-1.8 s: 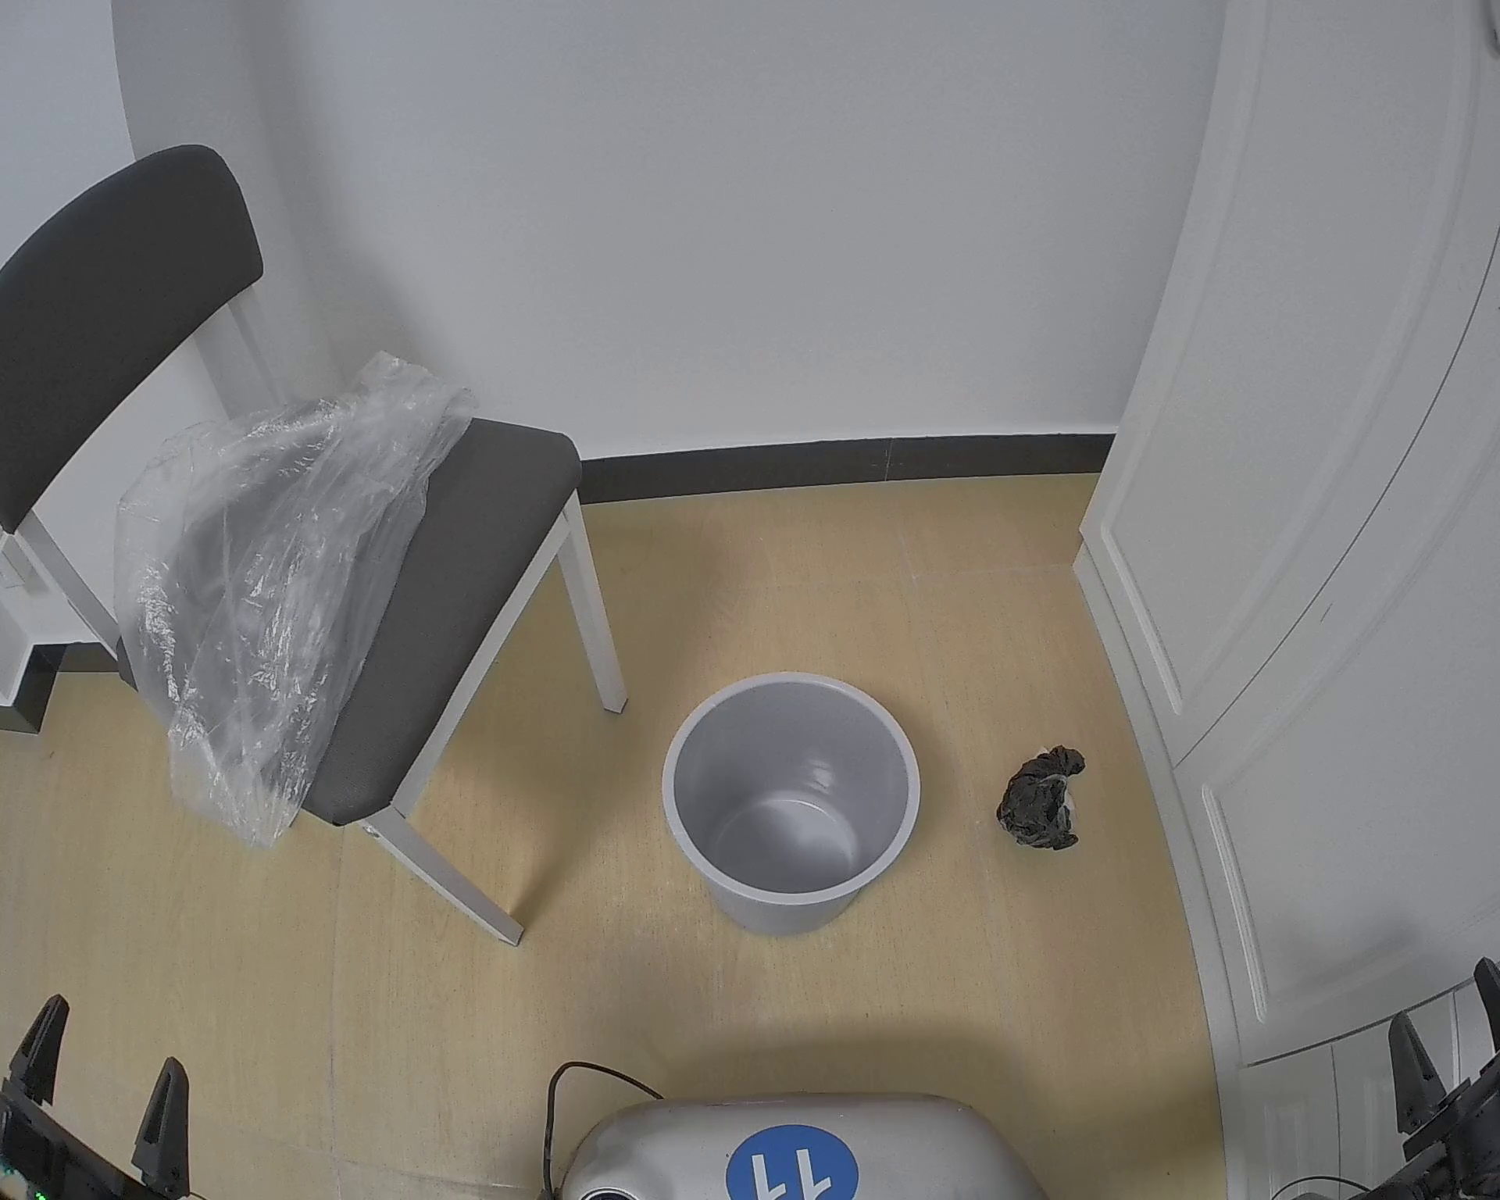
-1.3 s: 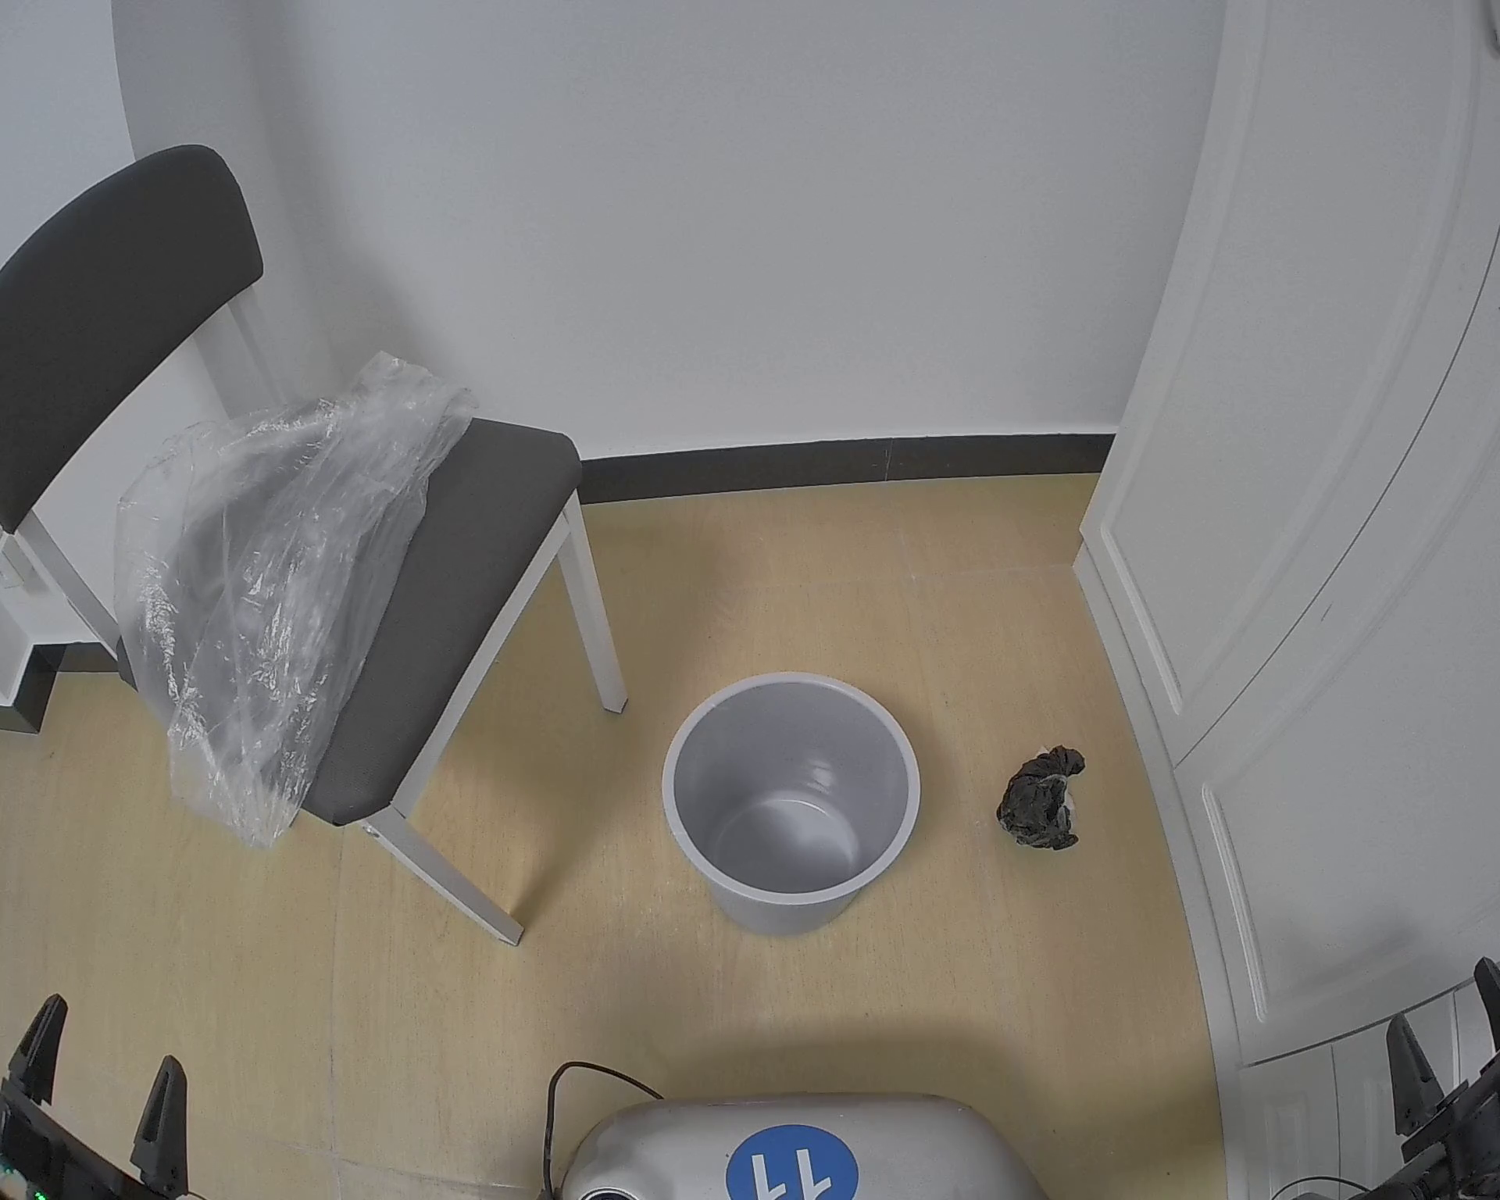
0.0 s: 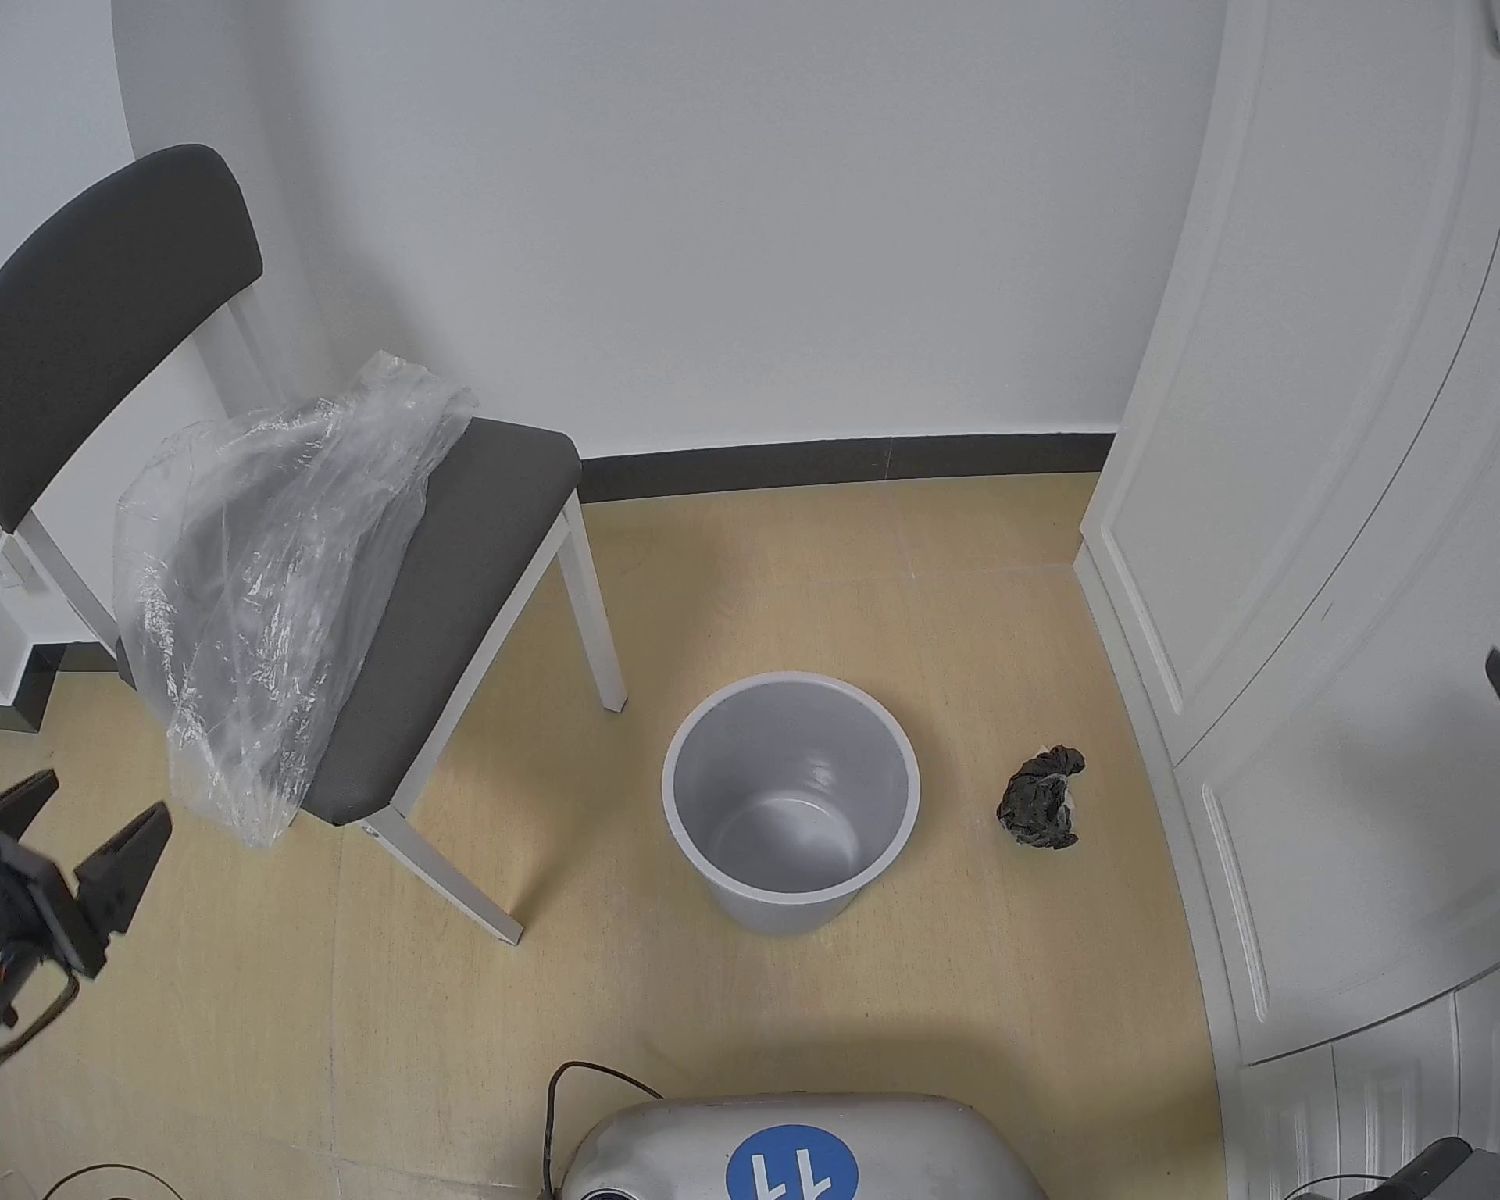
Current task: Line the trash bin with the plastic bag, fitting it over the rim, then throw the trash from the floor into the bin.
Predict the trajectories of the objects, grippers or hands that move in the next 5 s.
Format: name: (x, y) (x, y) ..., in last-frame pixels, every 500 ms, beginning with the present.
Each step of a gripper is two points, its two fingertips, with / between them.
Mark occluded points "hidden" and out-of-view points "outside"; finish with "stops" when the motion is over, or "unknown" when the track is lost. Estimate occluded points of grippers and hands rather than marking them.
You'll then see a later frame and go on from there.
clear plastic bag: (279, 579) (279, 579) (279, 579) (279, 579) (279, 579) (279, 574) (279, 570) (279, 566) (280, 555) (300, 533) (414, 555)
robot's left gripper: (56, 782)/(163, 813) (116, 699)/(241, 748) (137, 741)/(254, 807) (160, 727)/(268, 796) (150, 717)/(252, 790) (158, 699)/(257, 767) (128, 707)/(224, 773) (166, 739)/(176, 746) (169, 719)/(174, 723) (185, 526)/(193, 529) (267, 441)/(276, 444)
robot's right gripper: (1494, 655)/outside (1396, 582)/(1471, 613) (1364, 625)/(1444, 644) (1356, 635)/(1438, 652) (1356, 635)/(1438, 653) (1350, 643)/(1431, 658) (1349, 649)/(1430, 663) (1341, 651)/(1420, 662) (1321, 666)/(1396, 673) (1204, 732)/(1286, 721) (1156, 804)/(1247, 773)

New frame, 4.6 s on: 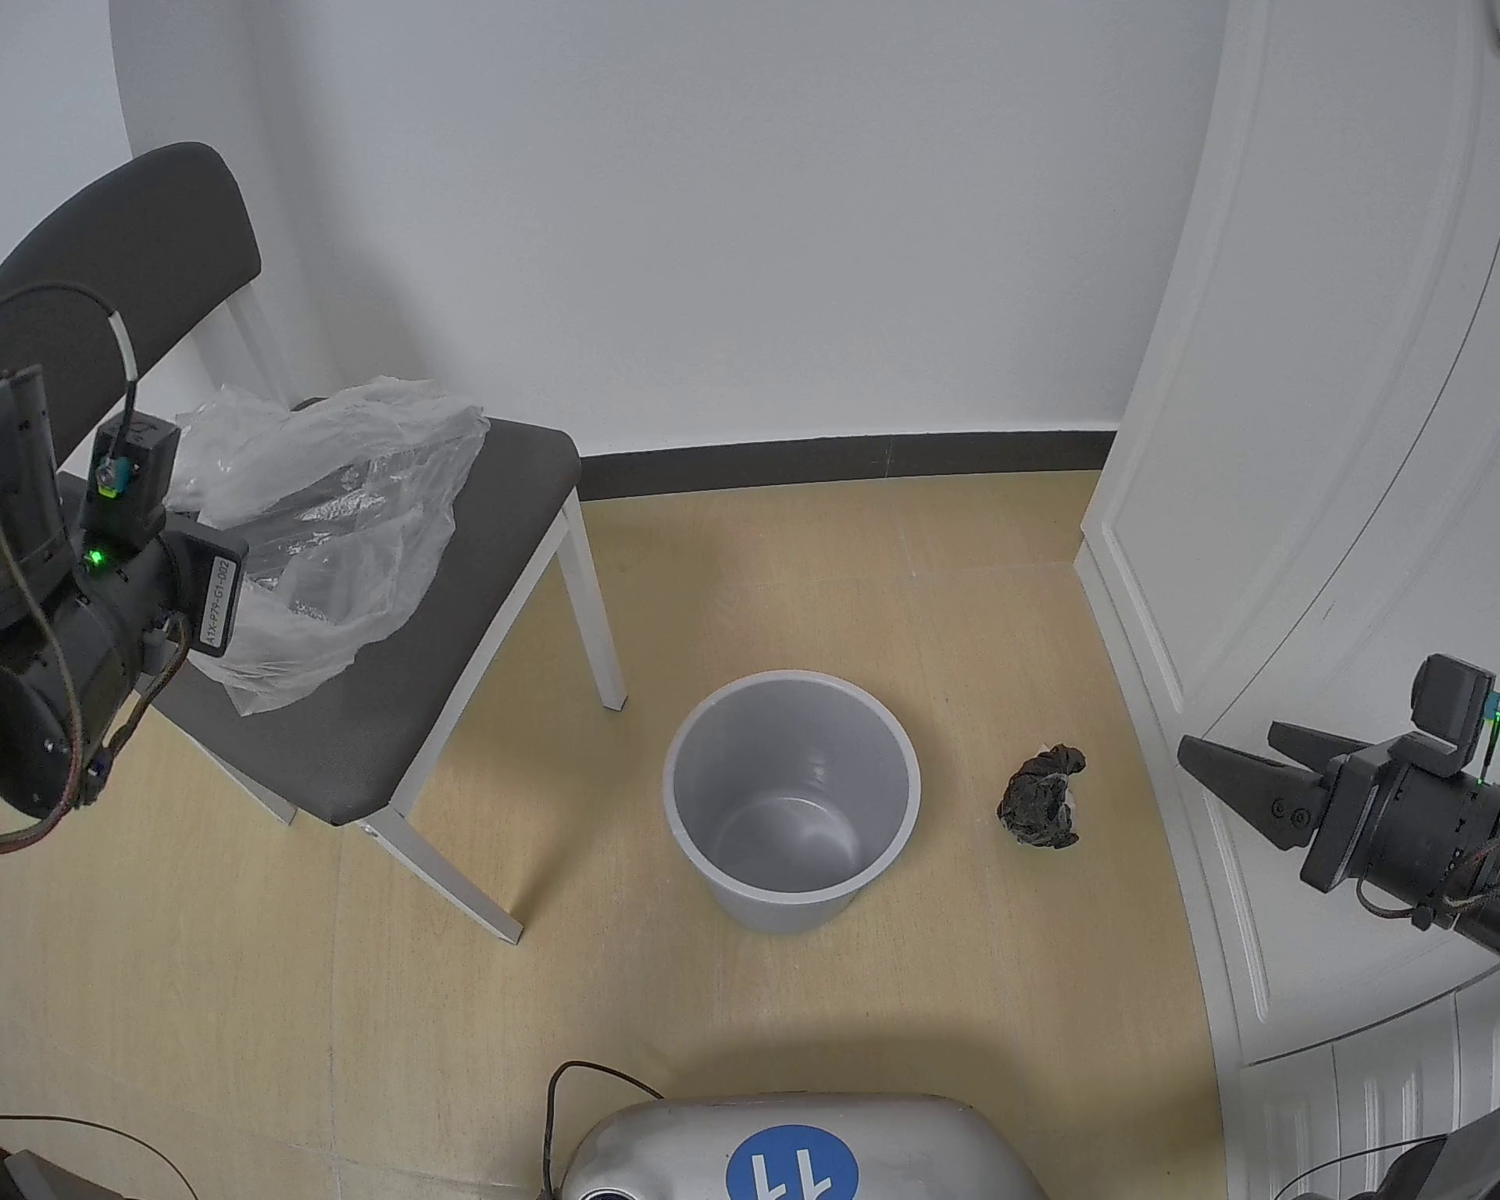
clear plastic bag: (305, 530) (442, 561) (597, 564) (676, 527) (670, 511) (655, 516) (656, 517) (667, 523) (676, 527) (681, 527) (684, 559)
robot's left gripper: (189, 499)/(197, 502) (287, 429)/(296, 433) (386, 325)/(398, 328) (486, 219)/(500, 221) (507, 200)/(522, 203) (522, 178)/(537, 179) (496, 162)/(511, 163) (512, 159)/(527, 159) (532, 162)/(548, 163) (540, 166)/(556, 167) (545, 177)/(561, 178)
robot's right gripper: (1189, 748)/(1274, 733) (1151, 814)/(1243, 780) (1151, 823)/(1244, 791) (1144, 790)/(1236, 777) (1092, 739)/(1184, 754) (1024, 771)/(1120, 788) (945, 694)/(1029, 730) (940, 688)/(1012, 730) (933, 709)/(1007, 748) (937, 703)/(1010, 743) (986, 711)/(990, 714)

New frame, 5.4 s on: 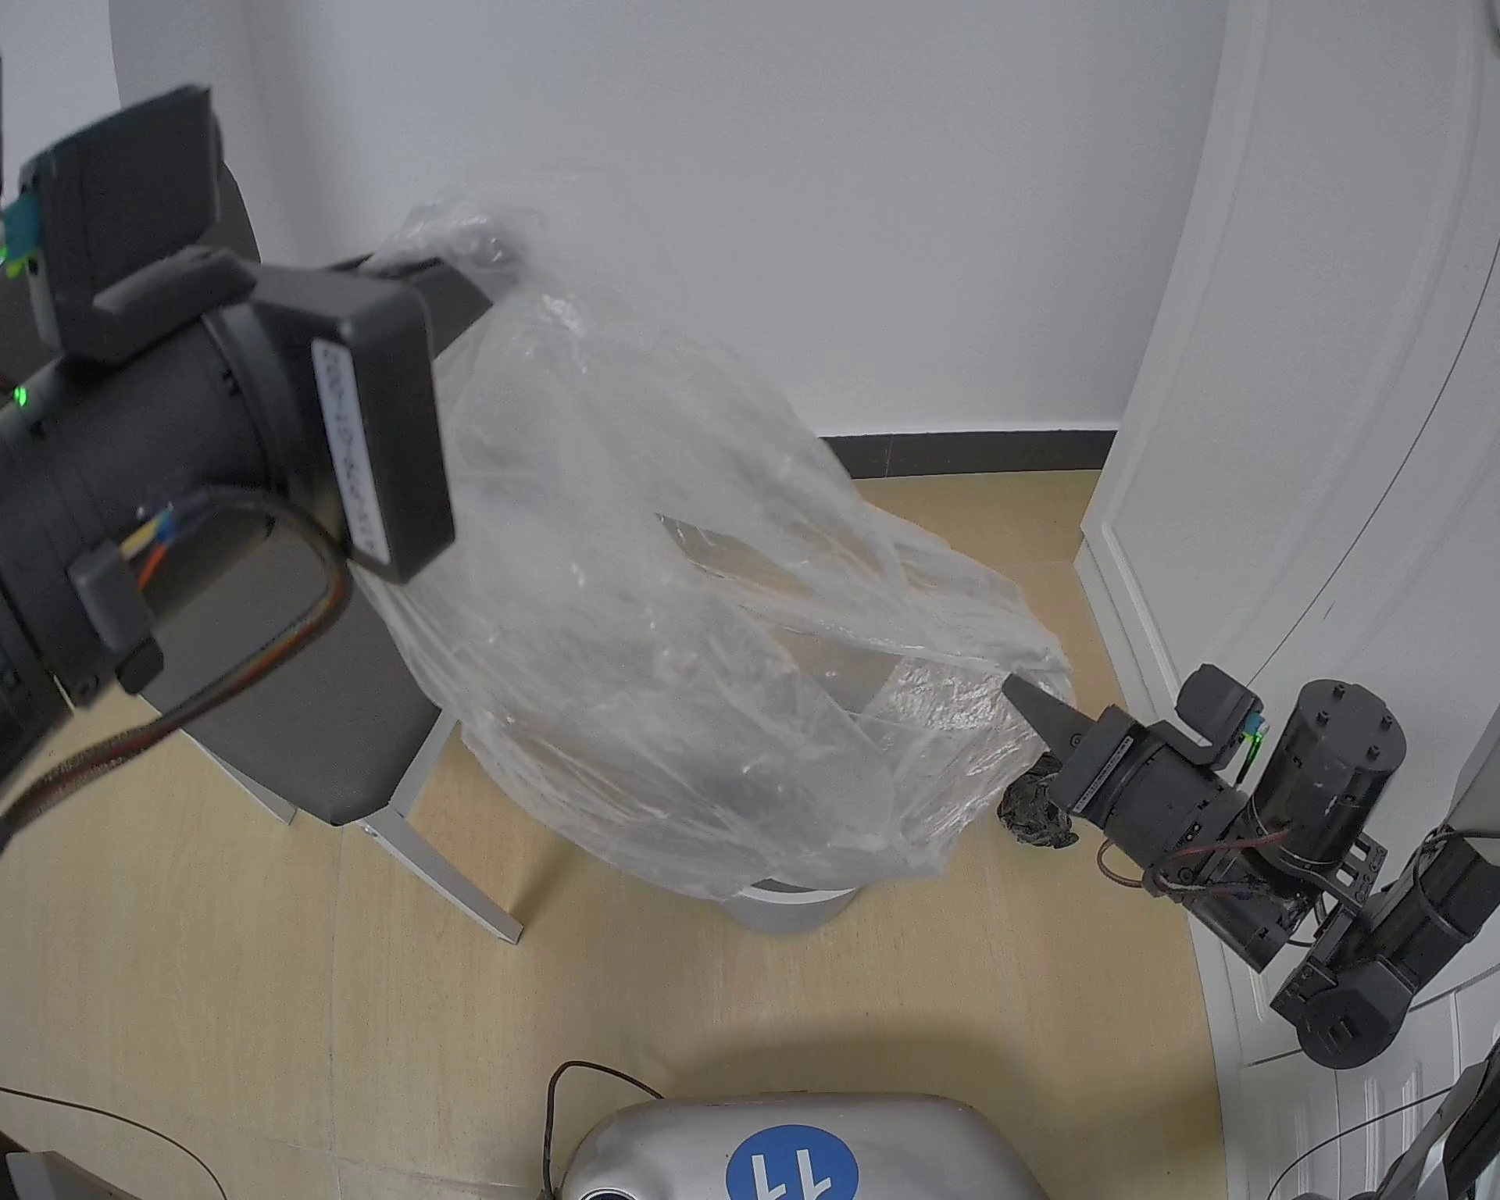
clear plastic bag: (687, 591) (727, 698) (839, 768) (837, 767) (837, 784) (840, 800) (843, 817) (845, 806) (837, 795) (827, 797) (819, 798)
robot's left gripper: (509, 272)/(523, 274) (454, 529)/(465, 534) (481, 738)/(489, 741) (500, 728)/(508, 729) (494, 745)/(502, 746) (472, 731)/(479, 733) (524, 702)/(532, 703) (655, 667)/(663, 668) (698, 664)/(705, 665) (712, 661)/(718, 660) (702, 681)/(708, 681)
robot's right gripper: (1011, 686)/(1015, 688) (1075, 670)/(1080, 672) (1155, 601)/(1158, 604) (1142, 643)/(1146, 645) (1152, 698)/(1157, 699) (1146, 734)/(1152, 734) (1116, 746)/(1122, 745) (1034, 718)/(1040, 717) (967, 703)/(973, 703) (950, 700)/(955, 700) (937, 696)/(942, 697)

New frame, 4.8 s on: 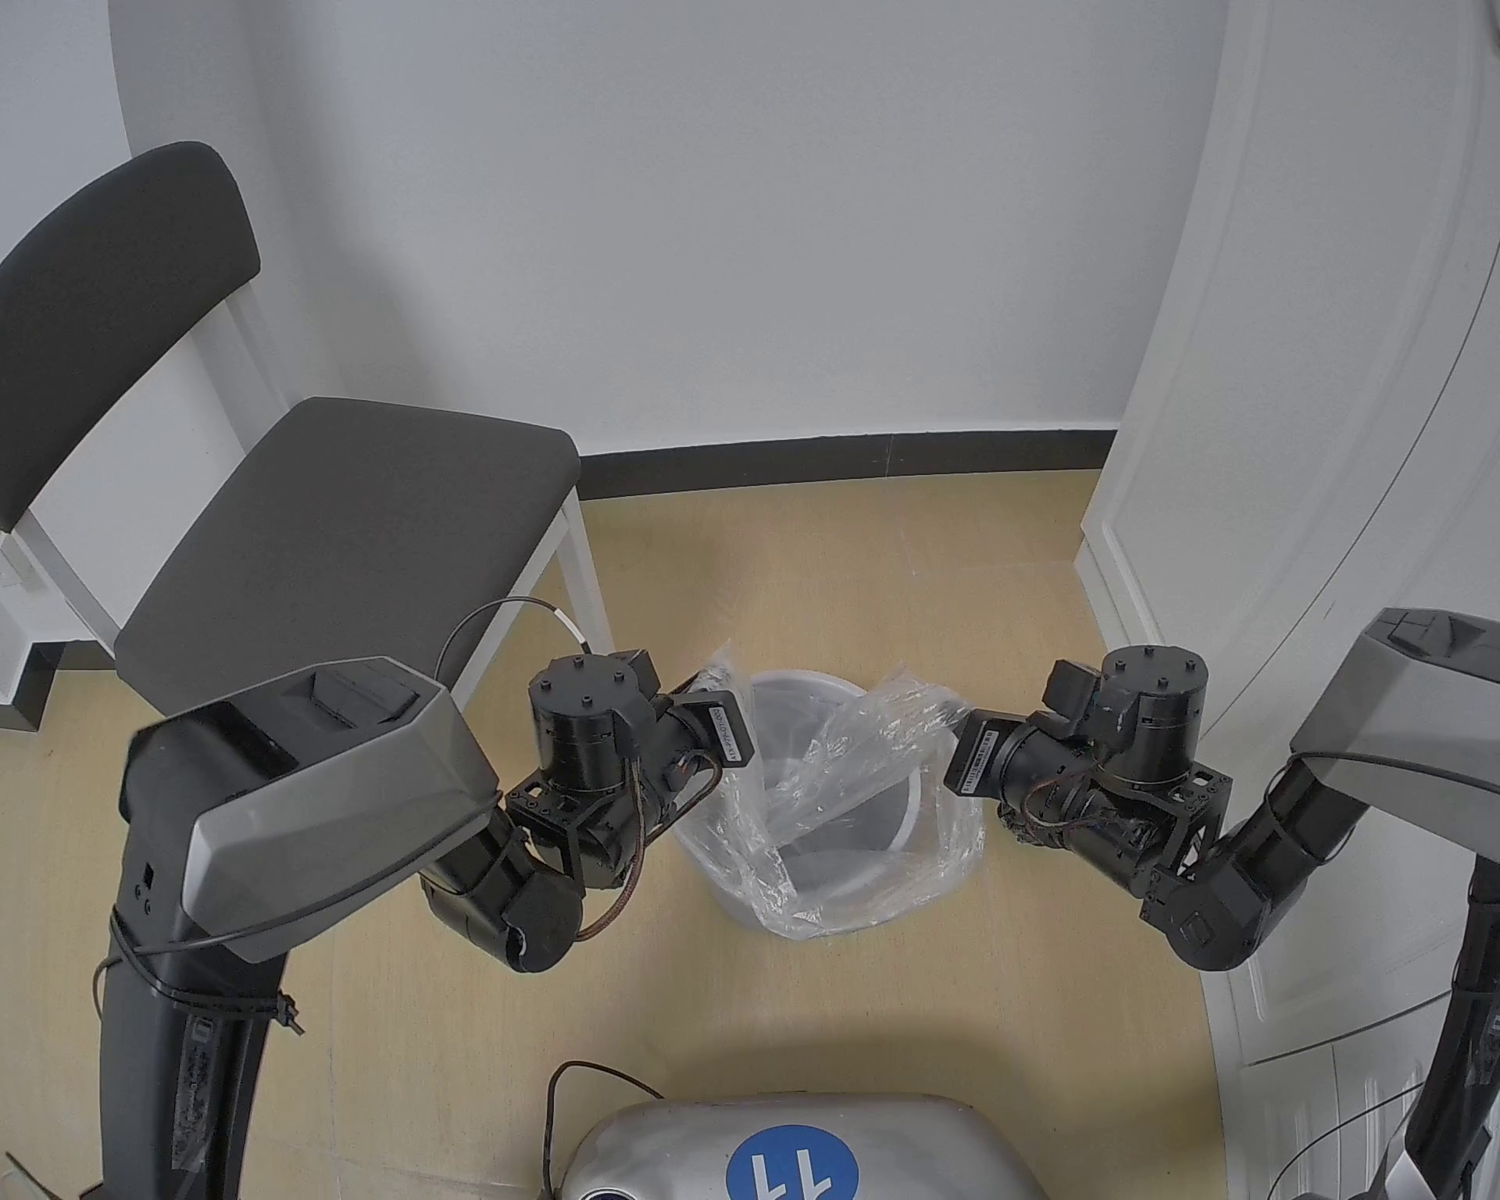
clear plastic bag: (827, 802) (810, 792) (805, 786) (800, 805) (796, 813) (794, 810) (790, 828) (790, 835) (793, 817) stops
robot's left gripper: (713, 679)/(719, 678) (692, 672)/(698, 671) (671, 658)/(676, 656) (648, 718)/(653, 717) (591, 731)/(597, 731) (571, 758)/(577, 758) (573, 784)/(579, 784) (585, 787)/(591, 787) (606, 734)/(611, 733) (621, 719)/(627, 718) (624, 739)/(629, 738)
robot's right gripper: (946, 709)/(951, 710) (924, 712)/(928, 712) (939, 696)/(943, 697) (962, 723)/(966, 724) (1012, 748)/(1017, 749) (1028, 736)/(1034, 737) (1014, 789)/(1019, 789) (992, 794)/(997, 795) (968, 767)/(973, 768) (968, 748)/(973, 749) (974, 787)/(978, 787)

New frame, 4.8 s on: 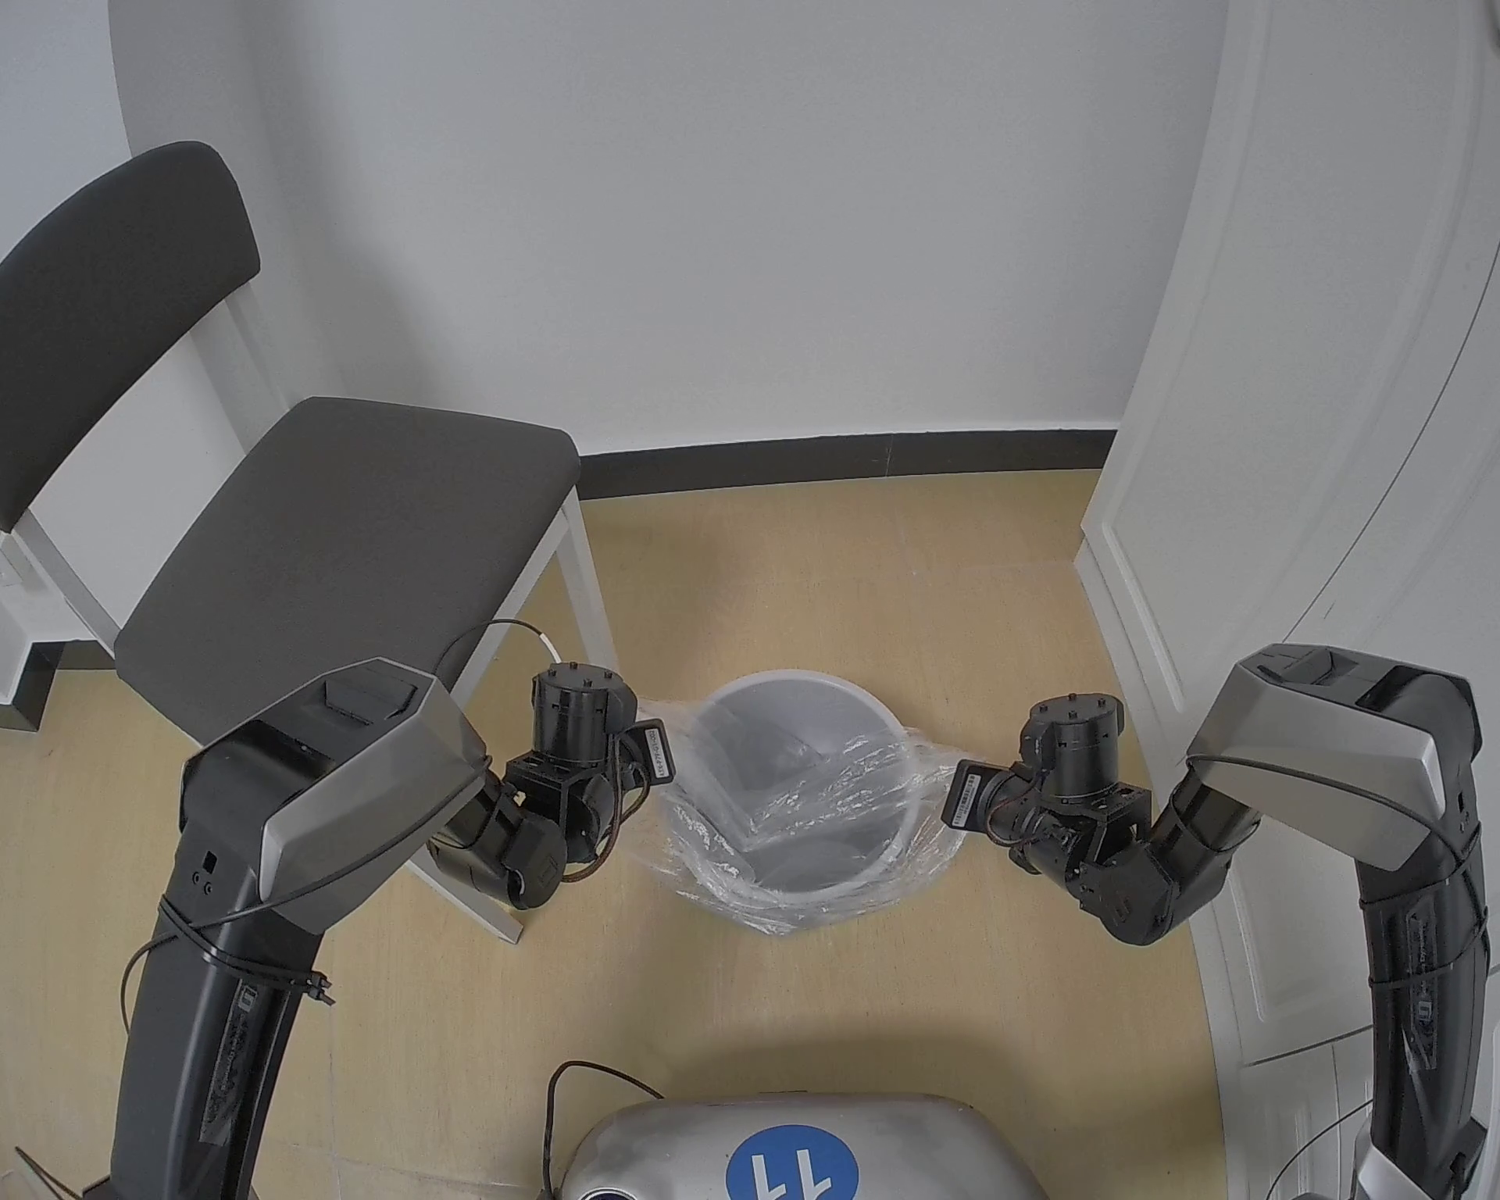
clear plastic bag: (795, 816) (802, 818) (802, 815) (799, 816) (794, 830) (792, 844) (787, 845) (781, 846) (776, 846) stops
robot's left gripper: (623, 734)/(628, 733) (621, 733)/(626, 732) (613, 718)/(618, 717) (600, 740)/(605, 739) (602, 765)/(607, 765) (598, 782)/(604, 782) (528, 797)/(624, 814) (514, 787)/(613, 813) (530, 756)/(636, 788) (488, 669)/(606, 700) (459, 630)/(578, 656)
robot's right gripper: (967, 773)/(972, 774) (995, 827)/(999, 827) (1005, 837)/(1010, 837) (990, 849)/(995, 849) (947, 859)/(1037, 847) (956, 867)/(1046, 850) (955, 852)/(1046, 835) (937, 837)/(1032, 811) (843, 802)/(941, 740) (744, 852)/(824, 769) (748, 826)/(821, 757)

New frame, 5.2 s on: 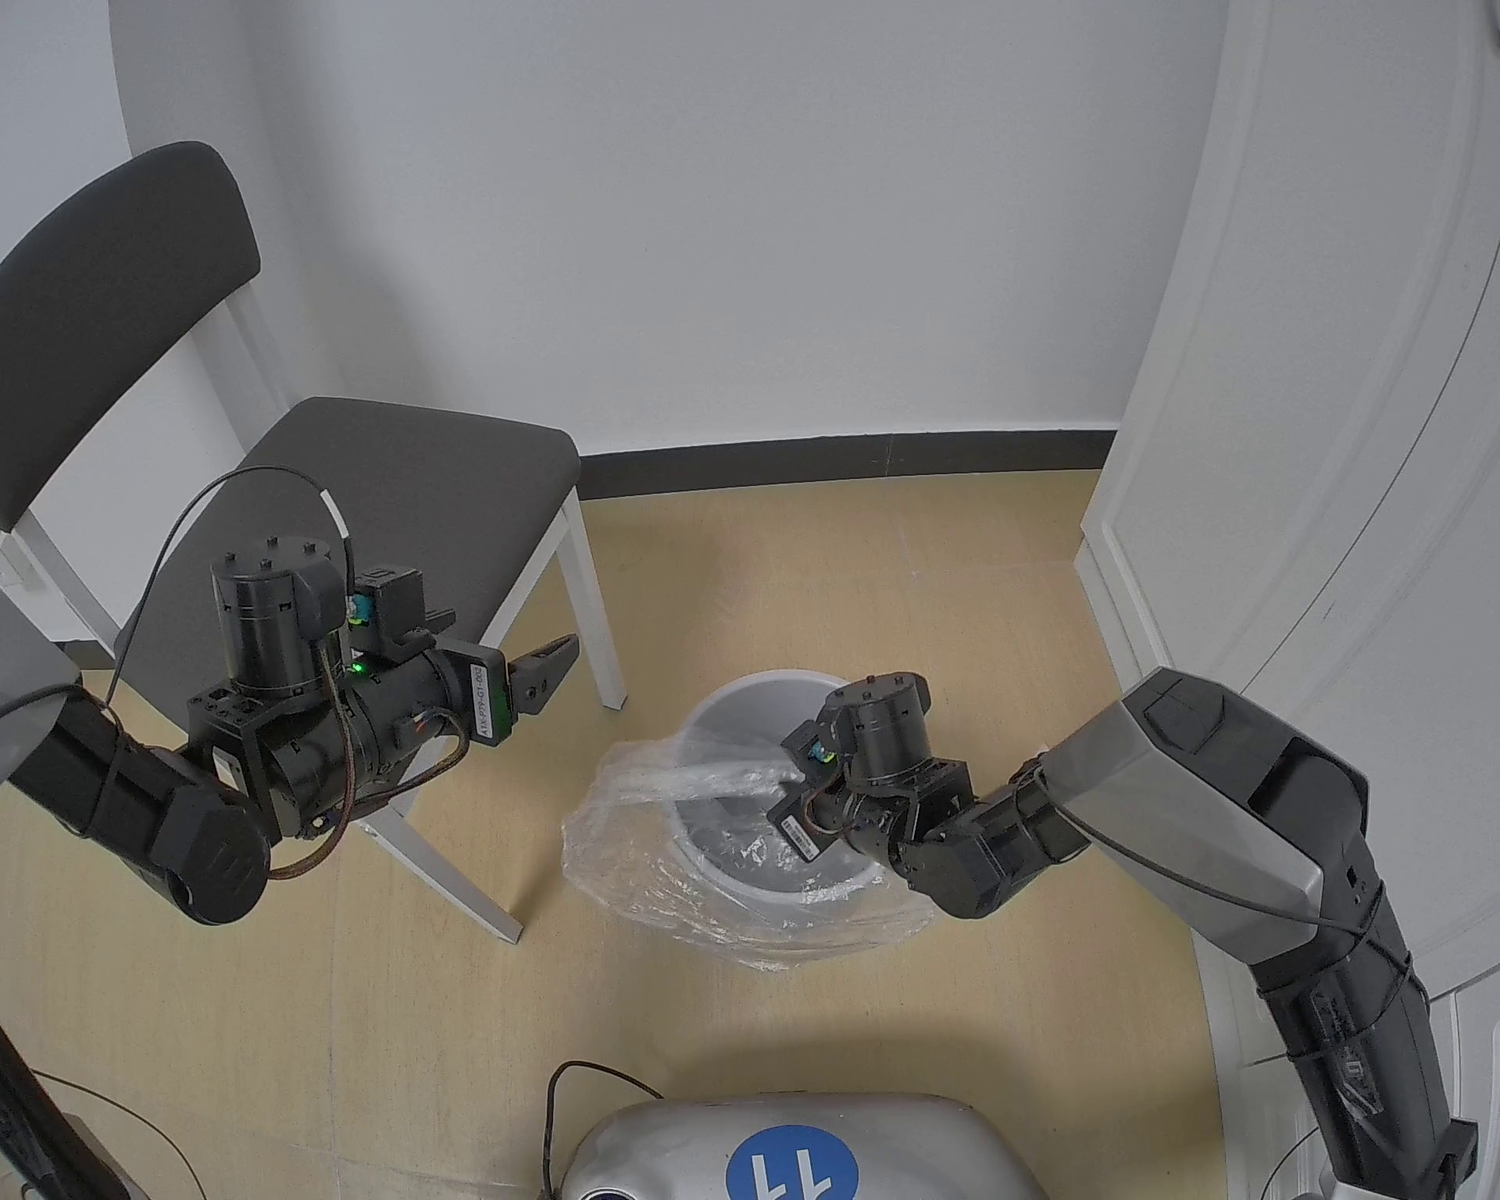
clear plastic bag: (769, 841) (780, 792) (797, 774) (810, 774) (809, 761) (796, 770) (797, 780) stops
robot's left gripper: (452, 624)/(570, 649) (445, 627)/(561, 649) (449, 633)/(563, 654) (450, 637)/(564, 659) (454, 632)/(568, 655) (483, 656)/(598, 684) (535, 709)/(646, 740) (568, 744)/(675, 772) (573, 731)/(677, 746) (565, 708)/(667, 711) (568, 693)/(667, 689)
robot's right gripper: (787, 780)/(807, 763) (808, 682)/(812, 679) (850, 653)/(854, 651) (886, 635)/(891, 633) (875, 605)/(879, 603) (820, 611)/(909, 559) (838, 677)/(935, 636) (834, 696)/(939, 696) (885, 742)/(985, 743) (890, 740)/(983, 748) (906, 702)/(994, 722)

